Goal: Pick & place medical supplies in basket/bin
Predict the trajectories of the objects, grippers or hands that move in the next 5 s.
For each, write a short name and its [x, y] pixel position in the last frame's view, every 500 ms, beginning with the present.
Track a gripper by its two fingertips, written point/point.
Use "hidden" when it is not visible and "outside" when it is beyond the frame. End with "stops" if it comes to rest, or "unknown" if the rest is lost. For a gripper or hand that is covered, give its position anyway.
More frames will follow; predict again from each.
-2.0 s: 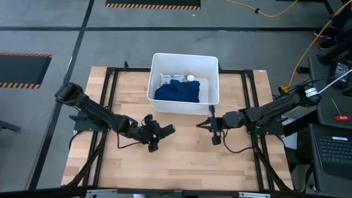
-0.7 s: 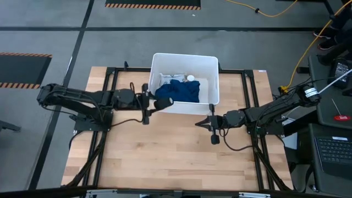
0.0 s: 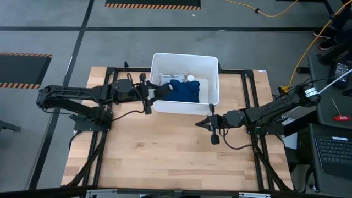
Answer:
black bandage roll: [163, 90] [170, 83] [172, 84] [175, 85] [177, 86] [179, 87] stops
robot's left gripper: [163, 87]/[164, 95] [167, 80]/[169, 88] [171, 77]/[172, 85] [174, 82]/[174, 89] [175, 83]/[174, 90] [176, 83]/[175, 90] [176, 86]/[175, 92] [176, 86]/[175, 93] [176, 83]/[174, 93] [176, 85]/[175, 94] [177, 88]/[176, 95]

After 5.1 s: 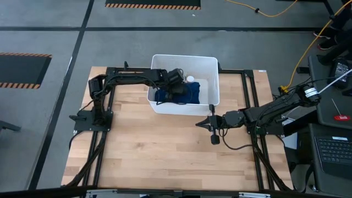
robot's left gripper: [177, 88]/[176, 95] [177, 87]/[175, 95] [178, 87]/[176, 94] [178, 85]/[175, 96] [178, 84]/[175, 95] [178, 79]/[175, 92] [169, 70]/[167, 83] [153, 70]/[155, 83] [141, 78]/[145, 91] [134, 85]/[139, 97] [133, 86]/[138, 97]

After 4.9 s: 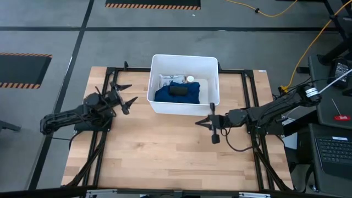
robot's right gripper: [195, 124]/[195, 124] [212, 123]/[212, 123] [222, 121]/[222, 121] [225, 122]/[225, 121] [224, 123]/[224, 122] stops

